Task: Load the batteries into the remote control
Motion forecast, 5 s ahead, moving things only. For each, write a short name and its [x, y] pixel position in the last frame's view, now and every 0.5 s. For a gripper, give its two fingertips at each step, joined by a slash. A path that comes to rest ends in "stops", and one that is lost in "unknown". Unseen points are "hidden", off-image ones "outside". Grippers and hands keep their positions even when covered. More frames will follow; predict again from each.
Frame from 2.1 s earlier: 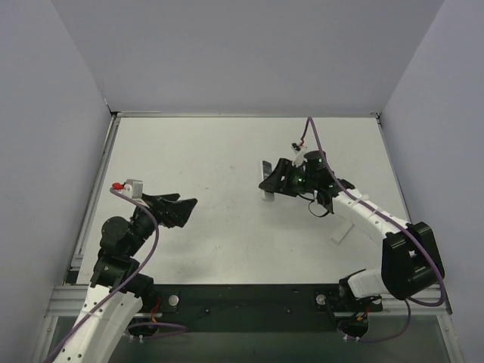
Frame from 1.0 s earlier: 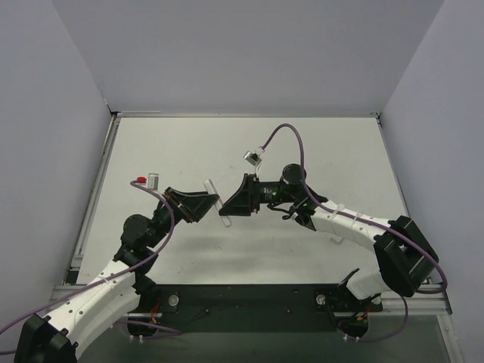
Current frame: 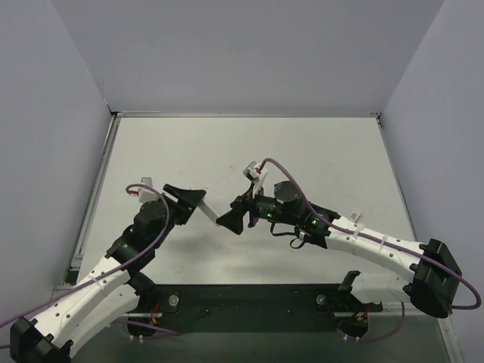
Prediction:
white remote control: [209, 211] [210, 211] [211, 212] [222, 190] [212, 193] [209, 196] [206, 199] [205, 201] [206, 202] [205, 203] [200, 203]
white battery cover: hidden hidden hidden [234, 201] [226, 205] [223, 207] [221, 210] [221, 212] [224, 215] [230, 219] [243, 227]
robot's left gripper: [197, 201]/[203, 191] [198, 205]/[204, 193] [198, 206]/[204, 195] [195, 207]/[202, 196] [198, 195]/[205, 195] [200, 189]/[203, 190] [201, 189]/[202, 189] [201, 189]/[202, 188] [203, 192]/[205, 192] [205, 195]/[207, 194] [197, 194]/[200, 193]
robot's right gripper: [218, 219]/[230, 204] [221, 222]/[234, 210] [220, 221]/[226, 215] [230, 204]/[233, 202] [225, 208]/[227, 206] [220, 214]/[220, 214] [221, 214]/[223, 213] [218, 209]/[221, 209] [223, 213]/[226, 213] [231, 213]/[232, 213] [243, 221]/[244, 221]

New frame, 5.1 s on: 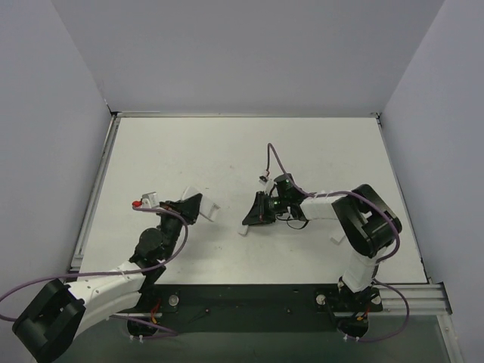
white remote control: [200, 203] [198, 204] [201, 210] [203, 215] [205, 216] [205, 216] [206, 216] [206, 216] [205, 217] stops
robot's left gripper: [196, 193]/[199, 193] [193, 193]/[195, 192] [197, 198]/[199, 197] [199, 204]/[201, 203] [202, 205]/[203, 205] [202, 206]/[204, 205] [202, 205]/[204, 204] [200, 206]/[201, 205] [201, 209]/[202, 207] stops
robot's right gripper: [243, 223]/[244, 224] [248, 217]/[256, 220] [274, 207]/[295, 208] [275, 188]/[294, 185] [273, 186]/[290, 181] [275, 185]/[284, 182] [260, 182]/[269, 177] [229, 210]/[236, 203] [219, 230]/[226, 223] [217, 237]/[224, 230] [216, 235]/[223, 227]

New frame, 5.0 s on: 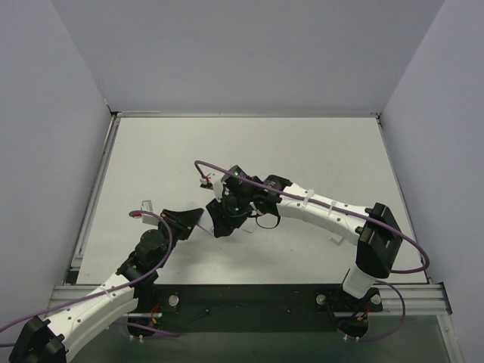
robot's right gripper: [216, 235]/[223, 227] [213, 233]/[220, 225] [213, 233]/[219, 225] [214, 233]/[220, 225] [214, 233]/[221, 225] [213, 234]/[221, 225] [213, 228]/[223, 214] [215, 233]/[228, 217] [215, 235]/[227, 220] [217, 234]/[225, 223] [217, 233]/[225, 224]

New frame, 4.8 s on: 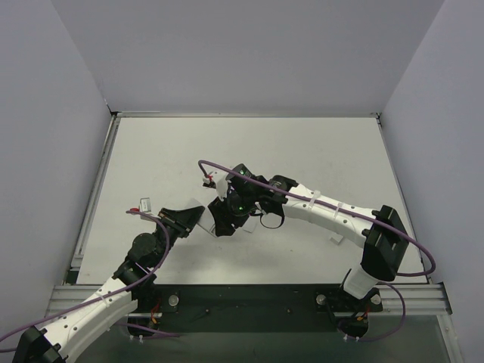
robot's right gripper: [217, 233]/[225, 224] [218, 233]/[225, 224] [217, 233]/[225, 224] [216, 234]/[224, 226] [214, 235]/[222, 227] [214, 227]/[221, 222] [216, 222]/[225, 215] [215, 228]/[221, 222] [216, 226]/[219, 223] [217, 228]/[221, 226] [223, 226]/[225, 225]

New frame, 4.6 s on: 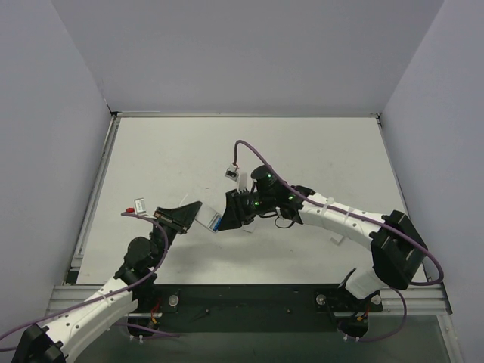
white remote control: [202, 213] [200, 211] [198, 209] [199, 209] [199, 208] [198, 207] [198, 206] [199, 206] [200, 204] [200, 204] [198, 208]
blue battery: [218, 224] [216, 221] [216, 219] [216, 218] [216, 217] [216, 215] [216, 214] [217, 213] [218, 211] [217, 210] [215, 215]
robot's right gripper: [218, 228]/[222, 225] [223, 225]/[225, 224] [225, 215]/[237, 208] [214, 221]/[223, 217] [212, 220]/[217, 218] [212, 222]/[216, 220] [212, 219]/[215, 218] [214, 218]/[218, 216] [216, 216]/[220, 214] [215, 214]/[219, 214] [220, 208]/[230, 204]

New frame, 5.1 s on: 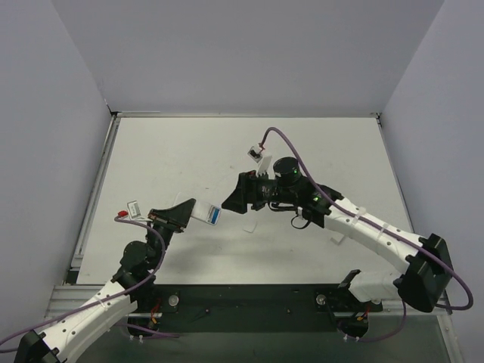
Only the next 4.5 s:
white remote control: [197, 209] [201, 213] [203, 215] [204, 216] [204, 217] [202, 214] [201, 210] [199, 207] [197, 204] [196, 203]
blue battery: [215, 216] [217, 222] [218, 225] [219, 226] [219, 226] [219, 223] [218, 218] [217, 214] [216, 210] [214, 209]
blue battery: hidden [283, 189] [283, 189] [283, 189] [283, 190] [271, 182] [254, 185] [236, 192] [217, 200] [214, 205]
robot's left gripper: [191, 199]/[193, 198] [195, 203]/[196, 202] [199, 206]/[201, 205] [200, 207]/[201, 206] [200, 207]/[202, 206] [199, 204]/[201, 203] [194, 198]/[195, 197] [192, 194]/[192, 194] stops
robot's right gripper: [223, 204]/[236, 198] [271, 185]/[288, 182] [278, 189]/[287, 180] [281, 191]/[286, 183] [279, 192]/[281, 188] [269, 186]/[271, 184] [235, 177]/[237, 176] [218, 195]/[220, 194] [215, 193]/[218, 193] [211, 201]/[214, 201]

